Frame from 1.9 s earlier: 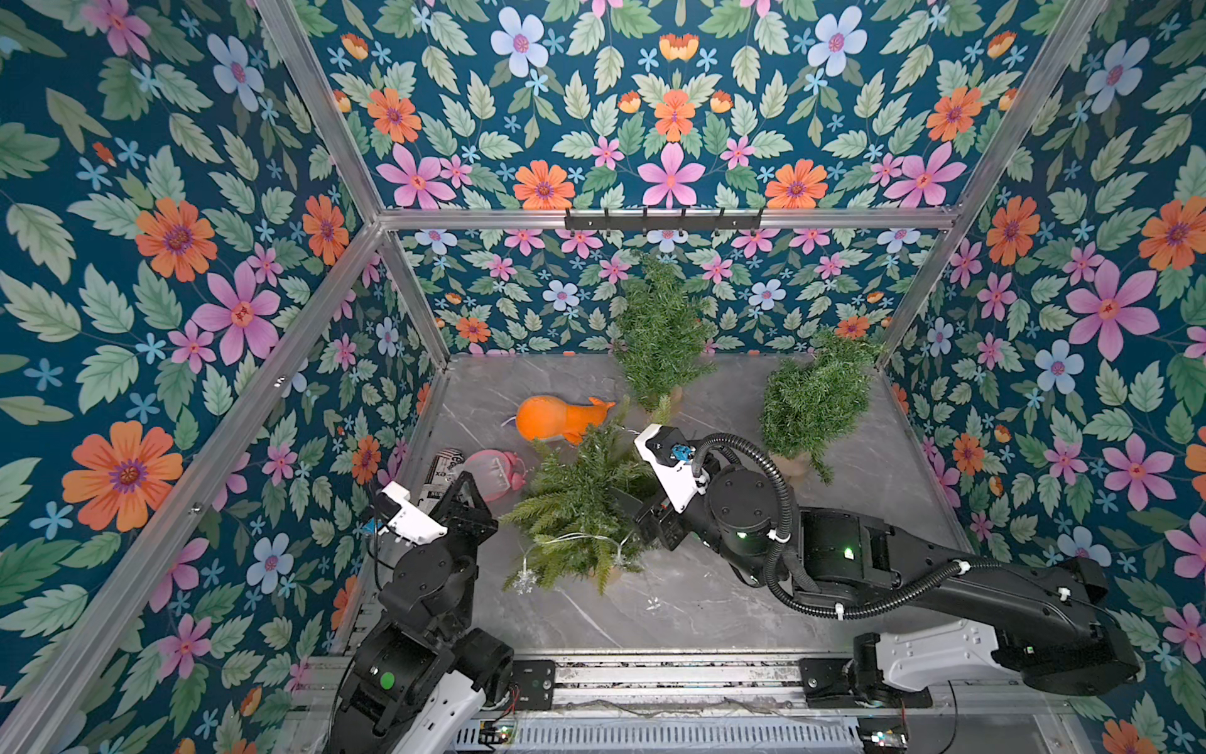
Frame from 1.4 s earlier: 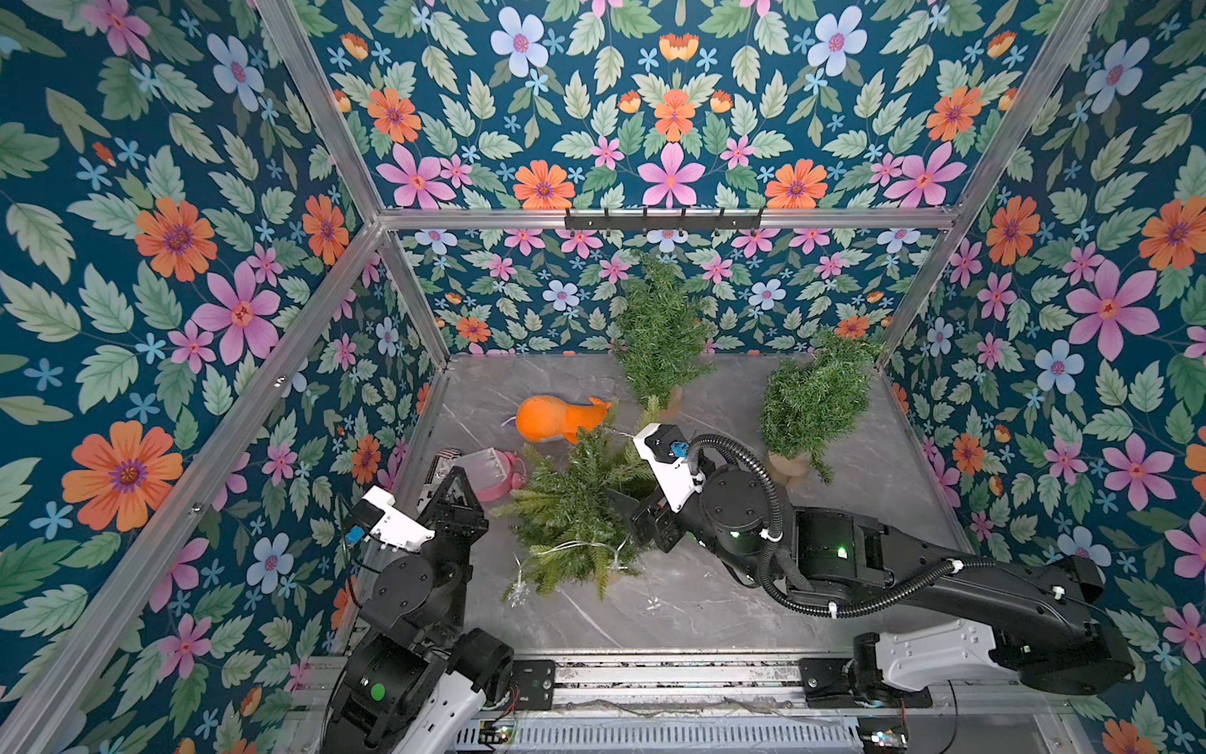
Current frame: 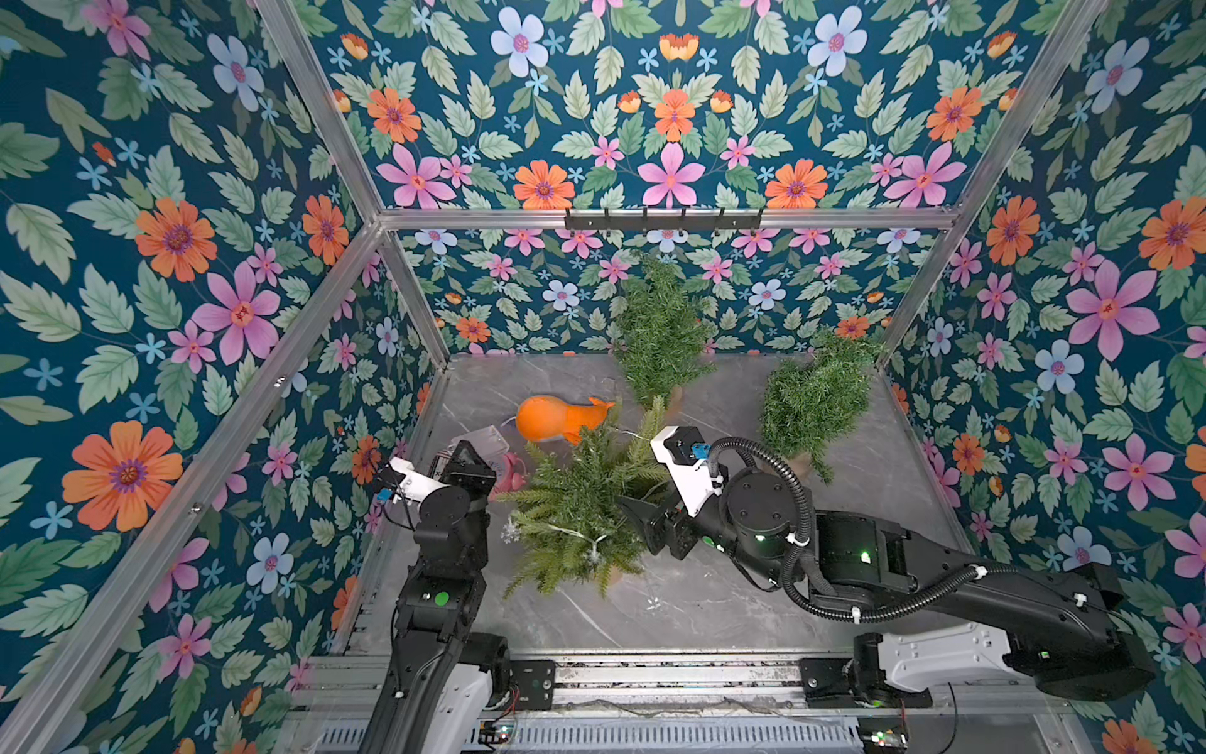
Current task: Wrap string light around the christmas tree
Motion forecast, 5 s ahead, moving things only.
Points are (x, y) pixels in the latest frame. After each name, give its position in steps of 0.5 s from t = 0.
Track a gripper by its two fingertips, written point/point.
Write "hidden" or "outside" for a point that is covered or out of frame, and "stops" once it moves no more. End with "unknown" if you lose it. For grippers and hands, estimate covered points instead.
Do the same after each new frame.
clear battery box of string light: (482, 449) (497, 431) (518, 410) (536, 393) (548, 385) (566, 387) (577, 388) (579, 386) (584, 388) (588, 386) (607, 381)
robot's left gripper: (463, 450)/(465, 444) (483, 426)/(484, 421) (501, 406)/(504, 401) (518, 386)/(521, 383) (530, 375)/(532, 373) (550, 377)/(551, 375) (562, 377)/(563, 376) (566, 376)/(566, 375) (569, 373)/(569, 373) (543, 371)/(561, 361) (472, 379)/(515, 363)
robot's right gripper: (617, 497)/(656, 459) (625, 491)/(664, 453) (656, 450)/(696, 423) (676, 381)/(706, 373) (632, 368)/(653, 365) (598, 393)/(614, 386) (586, 393)/(600, 385) (583, 394)/(591, 388) (592, 390)/(594, 389) (600, 390)/(603, 388) (621, 389)/(625, 387)

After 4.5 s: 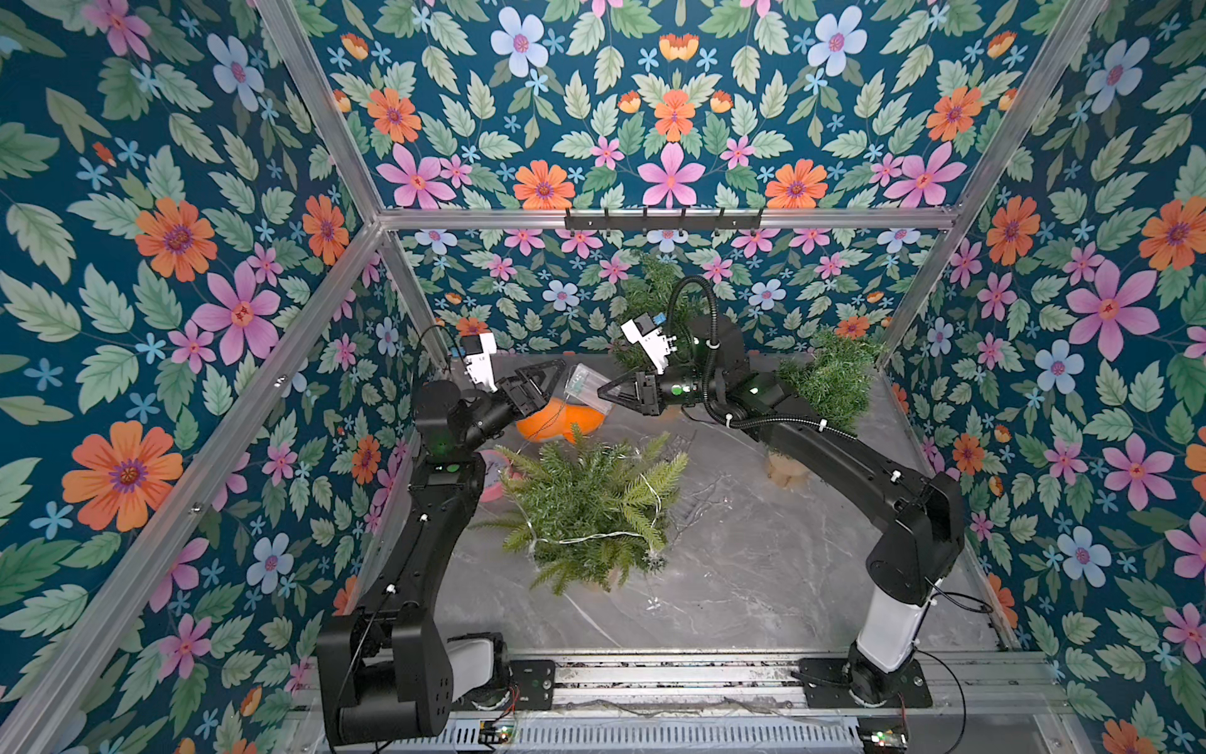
christmas tree with string light: (590, 507) (588, 503) (588, 501) (589, 513) (590, 525) (599, 522) (609, 515) (617, 507) (612, 498) (579, 479) (569, 465)
clear battery box of string light: (588, 386) (607, 381) (622, 398) (624, 395) (627, 393) (633, 394) (639, 396) (648, 399) (667, 407) (673, 418) (672, 435)
robot's left gripper: (543, 371)/(561, 361) (472, 379)/(515, 363) (473, 385)/(511, 377) (569, 403)/(595, 410) (583, 430)/(603, 437) (567, 431)/(599, 443) (578, 439)/(613, 454) (585, 448)/(614, 460) (599, 445)/(601, 445) (571, 433)/(571, 433) (554, 423)/(554, 423)
robot's right gripper: (600, 390)/(603, 388) (621, 389)/(625, 387) (636, 407)/(641, 405) (637, 403)/(642, 401) (639, 400)/(645, 399) (641, 404)/(647, 403) (646, 405)/(652, 404) (659, 404)/(665, 403) (677, 417)/(684, 416) (683, 430)/(689, 428) (684, 444)/(690, 442)

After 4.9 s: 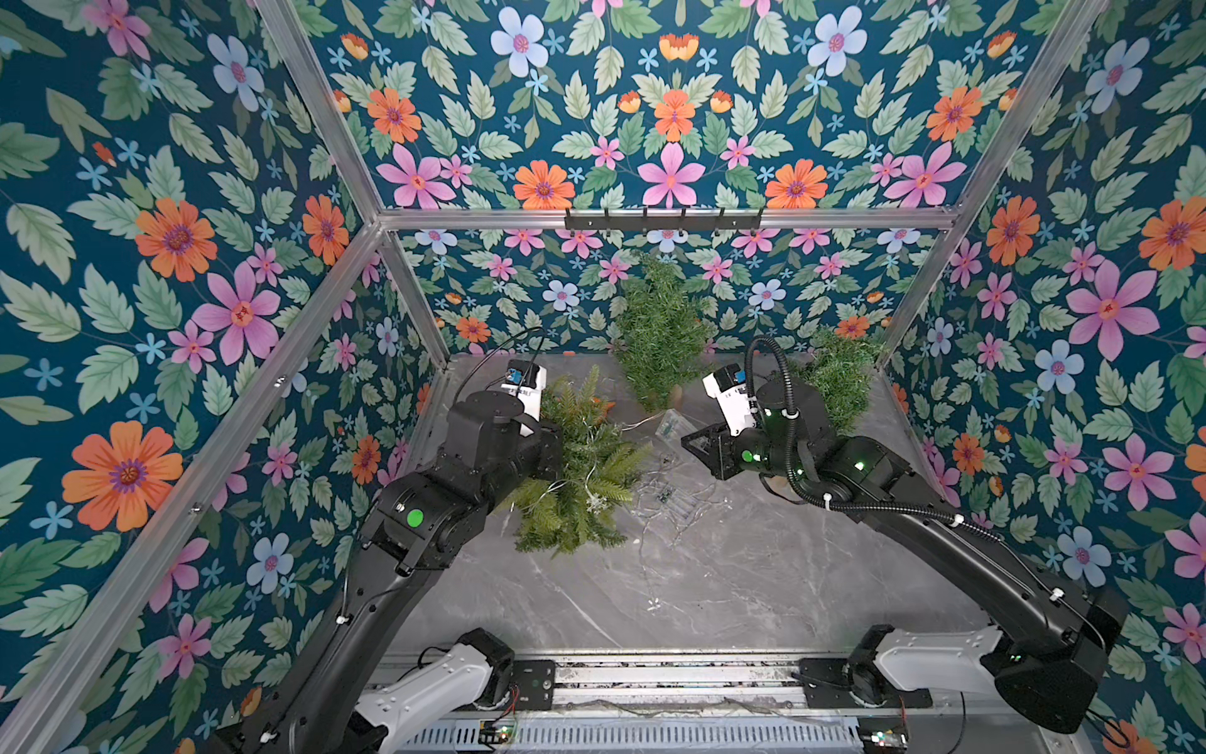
christmas tree with string light: (569, 467) (567, 456) (565, 449) (579, 453) (579, 454) (579, 451) stops
clear battery box of string light: (673, 430) (667, 454) (658, 483) (673, 431) (675, 441) (673, 456) (671, 454) (638, 500) (621, 516) (608, 520) (597, 520)
robot's right gripper: (683, 441)/(689, 439) (677, 465)/(683, 462) (667, 492)/(673, 489) (684, 450)/(691, 447) (682, 456)/(689, 452) (681, 470)/(688, 466) (679, 469)/(686, 466) (647, 518)/(652, 514) (623, 530)/(629, 528) (615, 531)/(620, 529) (597, 529)/(602, 527)

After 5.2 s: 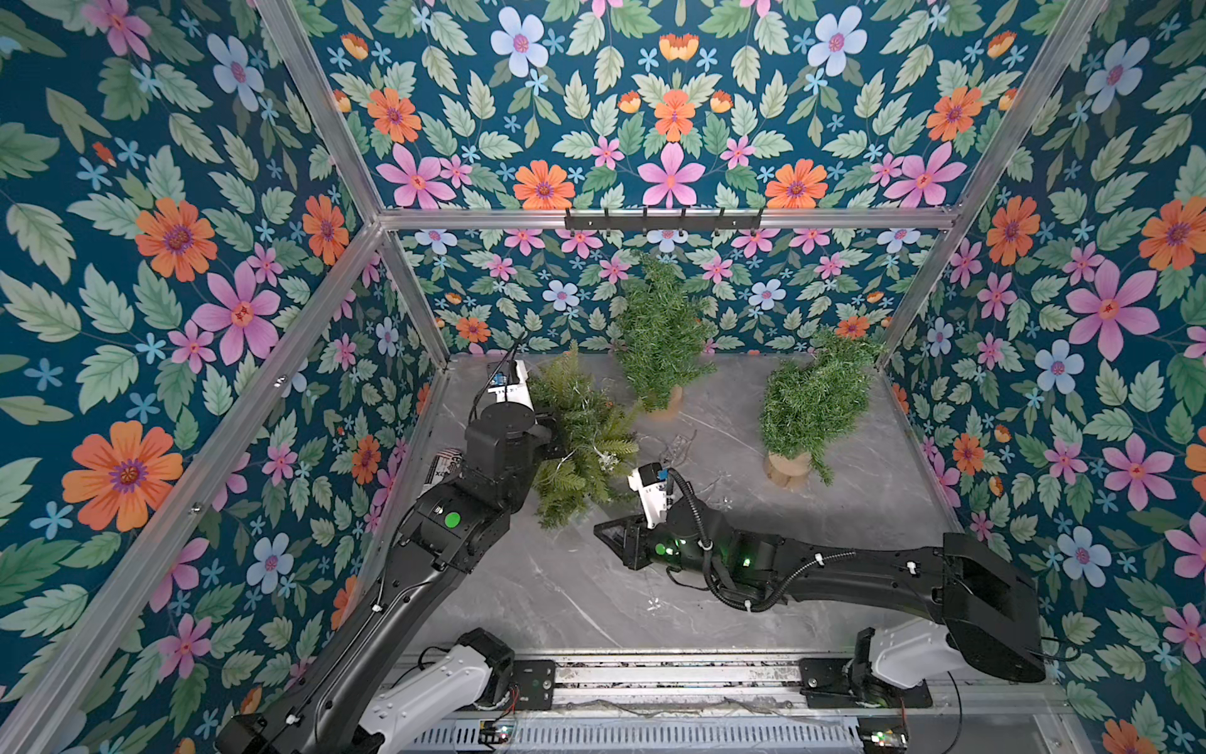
christmas tree with string light: (573, 443) (573, 443) (573, 442) (572, 440) (571, 439) (569, 439) (568, 439) (564, 437) (554, 429) (535, 415) (528, 405)
clear battery box of string light: (594, 520) (599, 526) (609, 531) (603, 531) (588, 526) (583, 524) (578, 522) (577, 516) (580, 504) (577, 477) (569, 461)
robot's left gripper: (549, 405)/(549, 405) (548, 405)/(549, 405) (547, 404)/(548, 404) (546, 403)/(546, 403) (546, 403)/(547, 403) (544, 402)/(545, 402) (540, 403)/(541, 403) (530, 403)/(531, 403) (513, 389)/(513, 389) (494, 370)/(494, 370) (479, 357)/(479, 356)
robot's right gripper: (597, 527)/(602, 526) (603, 539)/(608, 536) (618, 544)/(624, 540) (606, 541)/(612, 536) (594, 525)/(600, 521) (581, 516)/(591, 510) (573, 520)/(597, 505) (572, 529)/(612, 501) (614, 532)/(654, 502) (670, 532)/(712, 505) (704, 533)/(747, 512)

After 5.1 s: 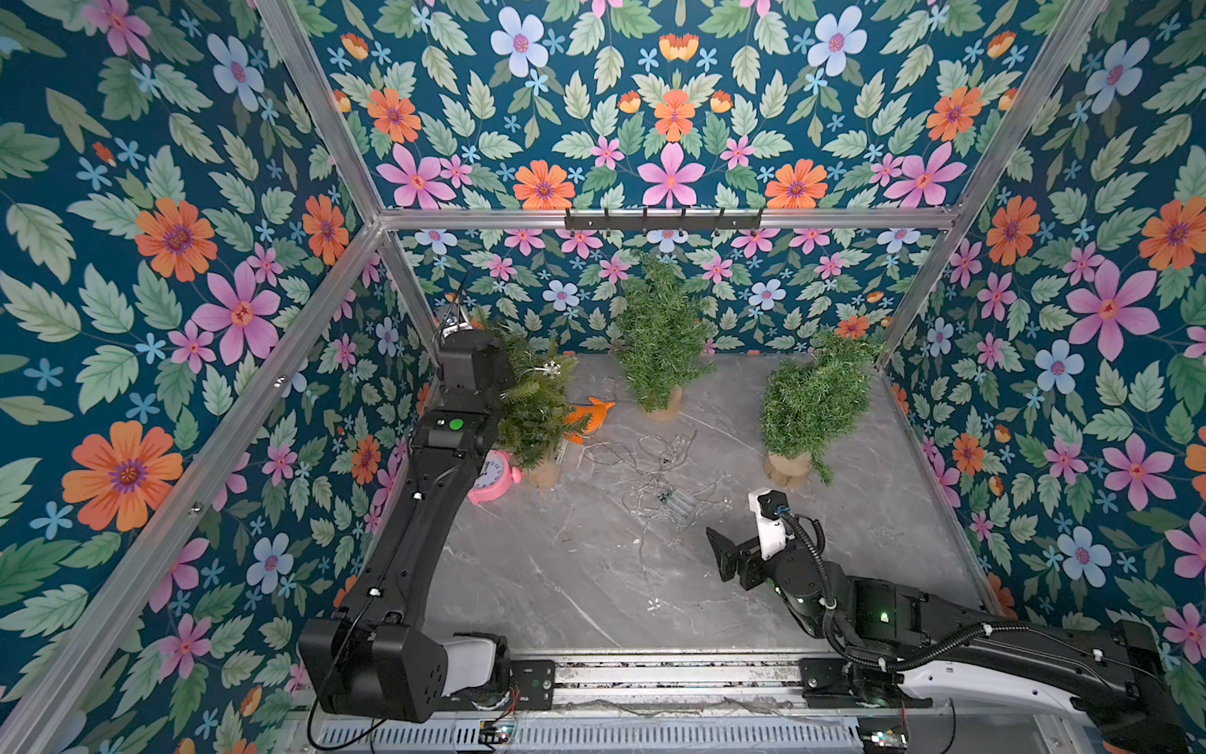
robot's left gripper: (477, 352)/(478, 352) (481, 338)/(481, 338) (478, 336)/(479, 336) (476, 343)/(484, 341) (462, 342)/(498, 334) (459, 333)/(498, 324) (451, 331)/(491, 322) (446, 335)/(467, 329) (477, 326)/(480, 325) (492, 315)/(492, 314) (474, 310)/(474, 310)

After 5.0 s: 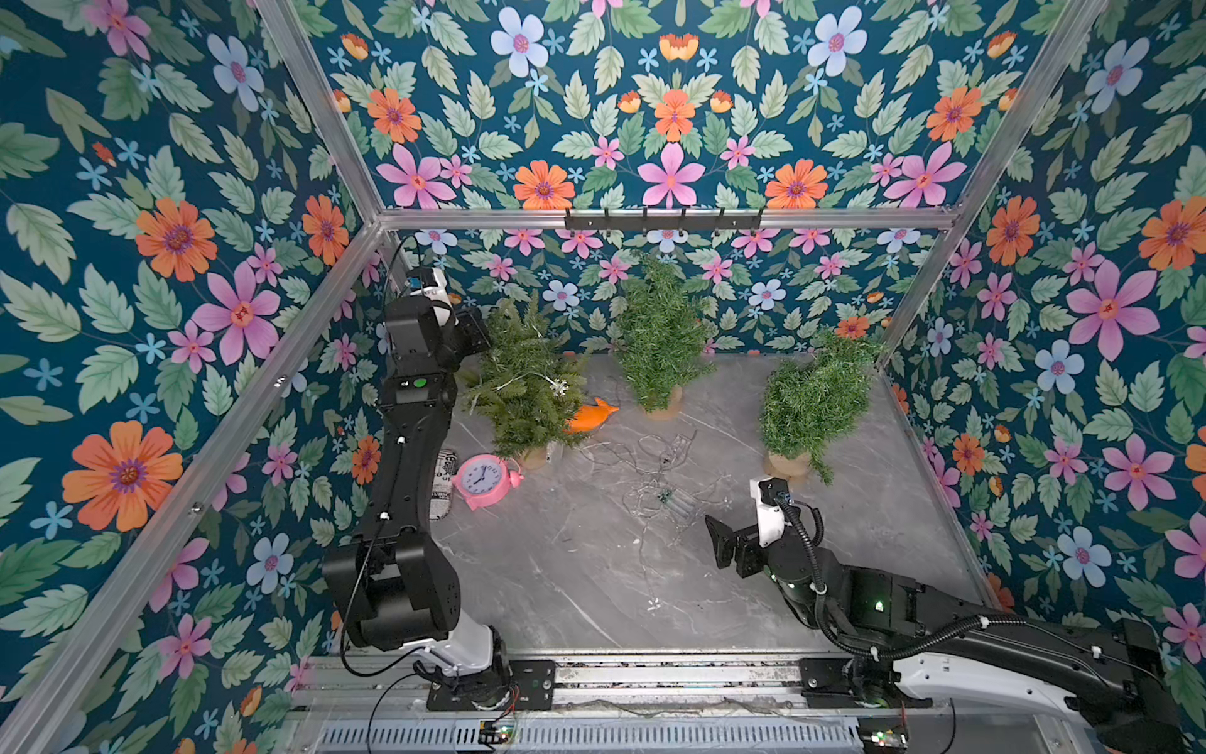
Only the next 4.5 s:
robot's left gripper: (475, 310)/(475, 310) (448, 315)/(466, 310) (422, 291)/(449, 283) (425, 322)/(449, 310) (605, 377)/(621, 380) (634, 465)/(660, 474) (612, 485)/(639, 491) (595, 470)/(625, 477) stops
robot's right gripper: (707, 520)/(754, 504) (704, 520)/(750, 502) (704, 519)/(750, 501) (707, 516)/(754, 496) (725, 500)/(775, 483) (740, 493)/(792, 482) (753, 500)/(805, 489) (796, 422)/(864, 398) (824, 349)/(894, 339) (834, 339)/(888, 337)

